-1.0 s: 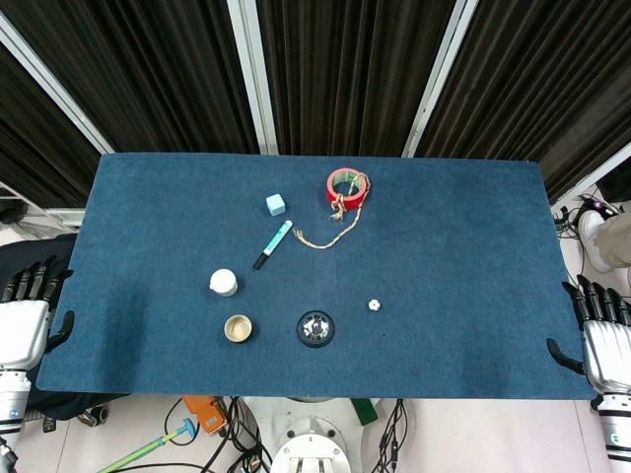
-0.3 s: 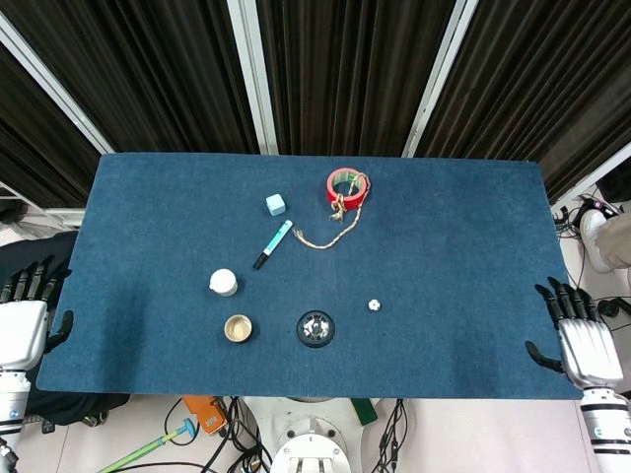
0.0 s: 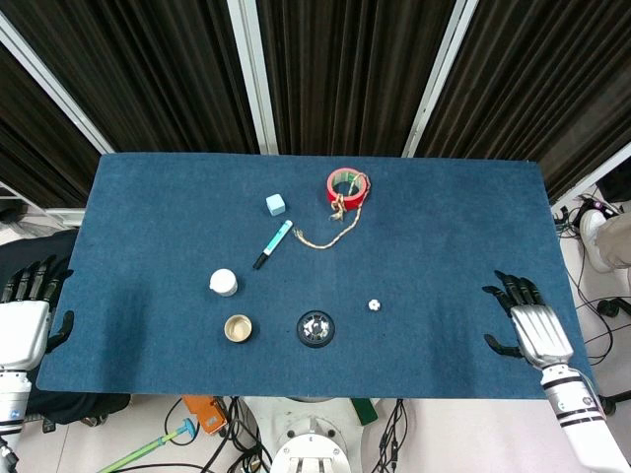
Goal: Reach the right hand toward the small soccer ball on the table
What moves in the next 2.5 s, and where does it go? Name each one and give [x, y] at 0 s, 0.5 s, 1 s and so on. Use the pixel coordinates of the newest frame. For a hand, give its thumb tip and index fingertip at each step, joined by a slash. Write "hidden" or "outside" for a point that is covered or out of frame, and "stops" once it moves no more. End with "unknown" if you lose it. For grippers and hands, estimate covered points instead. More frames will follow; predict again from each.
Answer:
right robot hand: [486, 337]/[484, 289] [438, 326]/[433, 292] [403, 318]/[397, 293] [386, 319]/[380, 297] [376, 318]/[370, 299] [374, 314]/[372, 299]

